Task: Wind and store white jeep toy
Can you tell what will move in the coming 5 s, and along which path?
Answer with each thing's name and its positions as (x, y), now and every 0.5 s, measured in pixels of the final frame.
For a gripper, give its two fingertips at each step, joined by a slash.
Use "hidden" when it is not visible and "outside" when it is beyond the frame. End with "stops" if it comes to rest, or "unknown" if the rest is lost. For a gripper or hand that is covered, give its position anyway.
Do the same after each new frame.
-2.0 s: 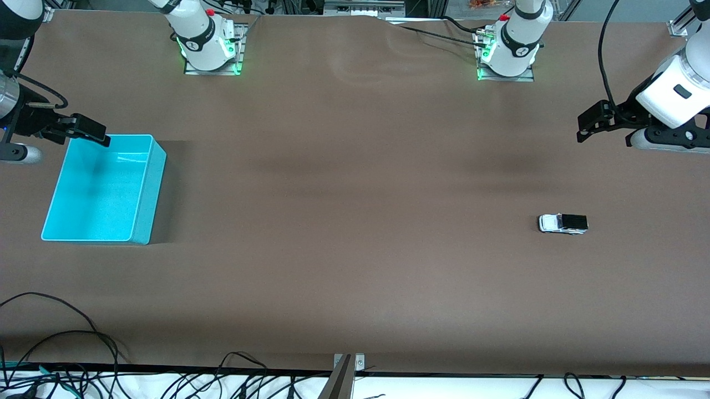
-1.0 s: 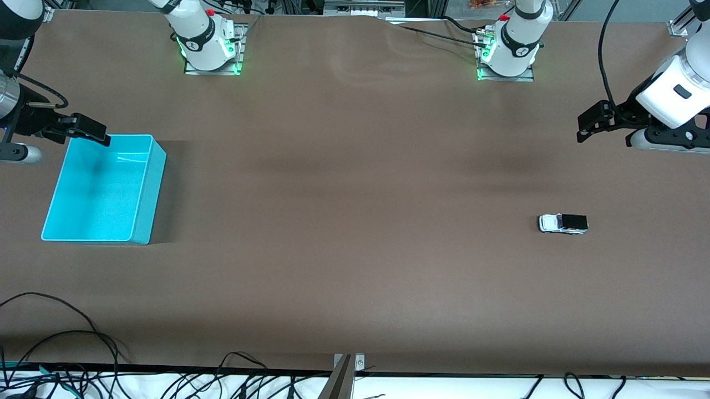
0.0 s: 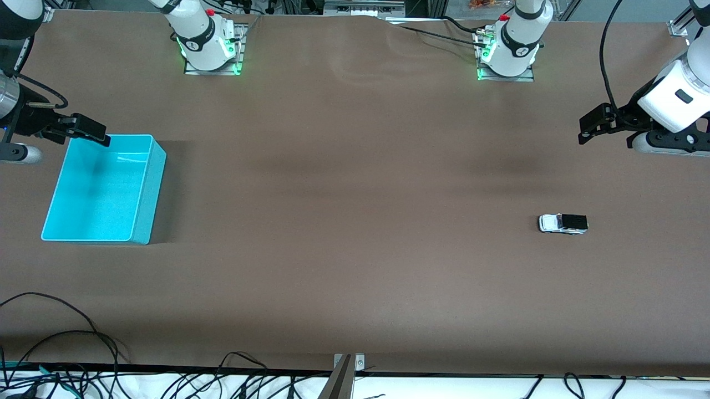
white jeep toy: (564, 224) (564, 224) (564, 224) (564, 224) (564, 224) (564, 224) (564, 224) (564, 224) (566, 223) (578, 220) (590, 217)
robot's left gripper: (582, 139)/(626, 143) (587, 140)/(631, 143) (585, 139)/(628, 142) (593, 141)/(634, 155) (607, 174)/(634, 202) (597, 203)/(611, 234) (578, 206)/(587, 236) (569, 209)/(573, 238) (566, 216)/(568, 232) (566, 216)/(567, 232) (586, 213)/(587, 228)

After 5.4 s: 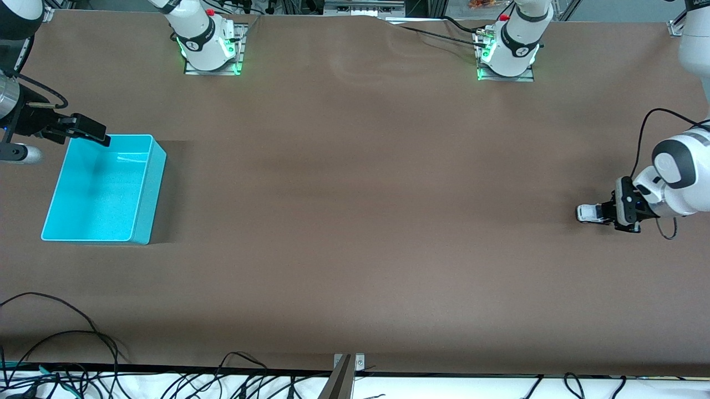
white jeep toy: (600, 214) (621, 206) (634, 202) (632, 202) (611, 201) (568, 201) (507, 201) (446, 201) (392, 201) (348, 202) (305, 202)
robot's left gripper: (606, 207)/(607, 222) (628, 198)/(630, 212) (641, 194)/(644, 209) (641, 189)/(646, 213) (654, 183)/(662, 213) (641, 178)/(653, 208) (611, 172)/(628, 200) (577, 160)/(603, 183) (559, 152)/(596, 168) (567, 163)/(609, 176) (574, 151)/(617, 162)

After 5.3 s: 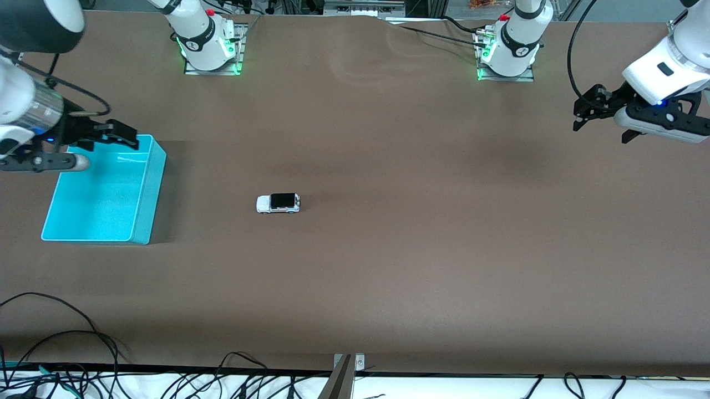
white jeep toy: (278, 203) (278, 203) (277, 203) (276, 203) (276, 203) (276, 203) (276, 203) (275, 202) (227, 200) (170, 192) (116, 176)
robot's left gripper: (577, 127)/(621, 138) (591, 123)/(636, 133) (592, 129)/(636, 137) (589, 134)/(632, 140) (593, 136)/(637, 141) stops
robot's right gripper: (95, 147)/(136, 146) (150, 159)/(189, 148) (191, 188)/(216, 159) (232, 209)/(240, 176) (267, 214)/(265, 185) (271, 214)/(269, 186) (274, 211)/(272, 188) (273, 209)/(272, 194) (239, 214)/(240, 198) (157, 201)/(159, 183) (101, 181)/(102, 164)

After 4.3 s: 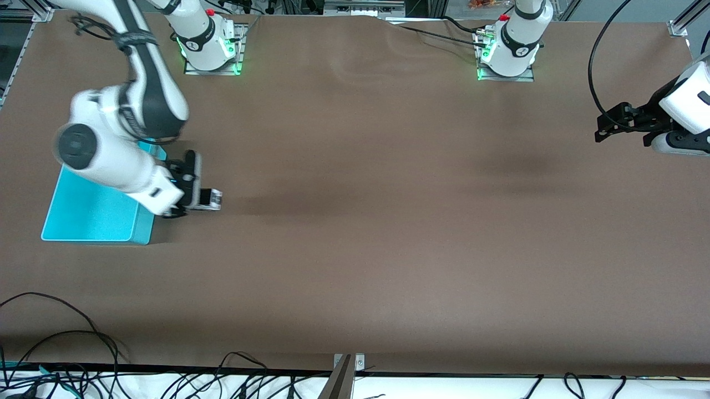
white jeep toy: (199, 199) (128, 182) (99, 167) (110, 167) (114, 168) (121, 168) stops
robot's right gripper: (190, 207)/(191, 190) (119, 191)/(120, 174) (91, 175)/(93, 159) (105, 174)/(106, 159) (111, 175)/(112, 161) (111, 178)/(112, 156) (99, 187)/(102, 157) (82, 189)/(90, 156) (65, 187)/(86, 156) (60, 184)/(90, 161) (59, 181)/(96, 164)

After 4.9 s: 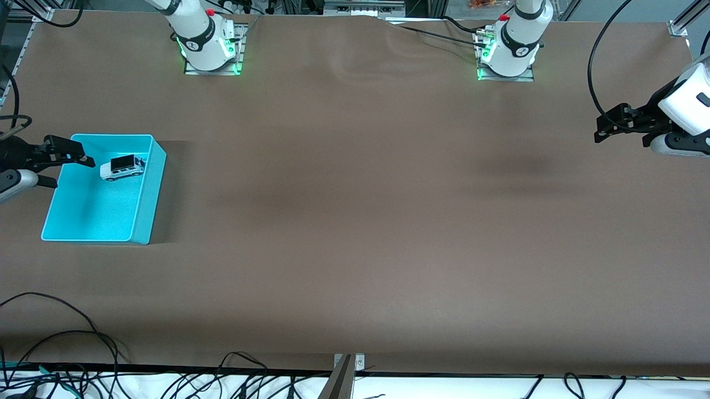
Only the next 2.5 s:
robot's right gripper: (58, 183)/(93, 164) (77, 160)/(119, 153) (68, 132)/(111, 133) (71, 128)/(113, 129) (71, 133)/(114, 134) (73, 135)/(115, 136)

